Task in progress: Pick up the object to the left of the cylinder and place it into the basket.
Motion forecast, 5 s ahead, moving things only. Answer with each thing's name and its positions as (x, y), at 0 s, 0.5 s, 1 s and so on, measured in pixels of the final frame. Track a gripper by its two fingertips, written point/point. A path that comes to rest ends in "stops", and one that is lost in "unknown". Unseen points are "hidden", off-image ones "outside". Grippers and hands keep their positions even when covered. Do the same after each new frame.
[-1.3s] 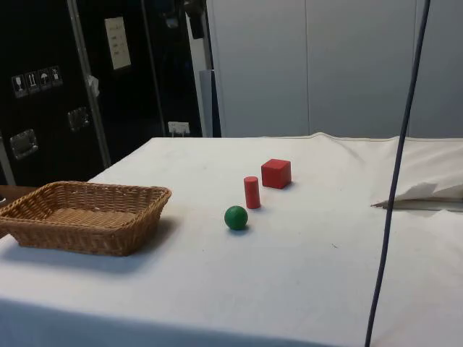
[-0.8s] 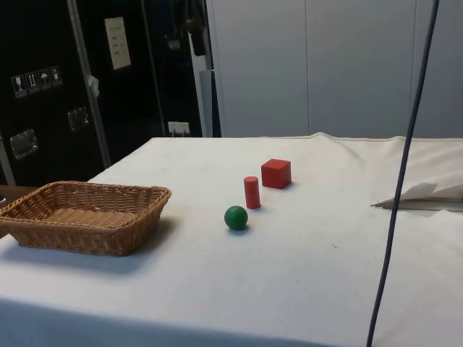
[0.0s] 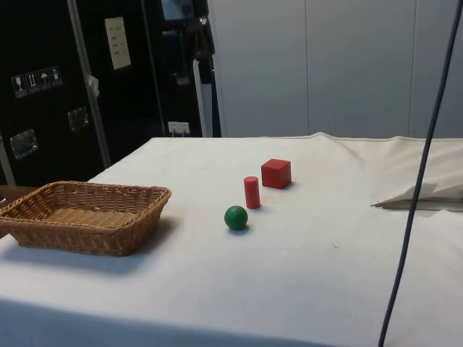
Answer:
robot gripper: (206, 81)/(183, 82) (210, 111)/(200, 105) (213, 141)/(217, 127) (218, 170)/(232, 149) (227, 188)/(240, 166) (228, 196)/(241, 173) (226, 200)/(239, 177) (228, 216)/(242, 192) (229, 226)/(243, 200) (229, 223)/(240, 205) (228, 221)/(237, 209)

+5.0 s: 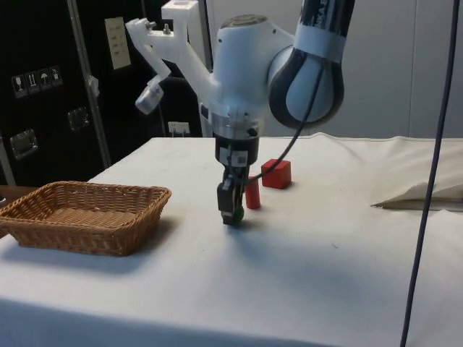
green ball: (233, 213) (211, 196) (188, 179) (166, 161) (138, 165) (111, 168) (103, 183) (96, 197) (90, 208) (90, 206) (90, 205)
robot gripper: (228, 221)/(237, 209) (205, 204)/(215, 192) (182, 187)/(193, 175) (159, 171)/(171, 158) (132, 175)/(144, 162) (104, 179)/(116, 166) (97, 193)/(109, 180) (89, 207)/(102, 194) (82, 219)/(97, 205) (78, 213)/(99, 192) (77, 207)/(103, 180)

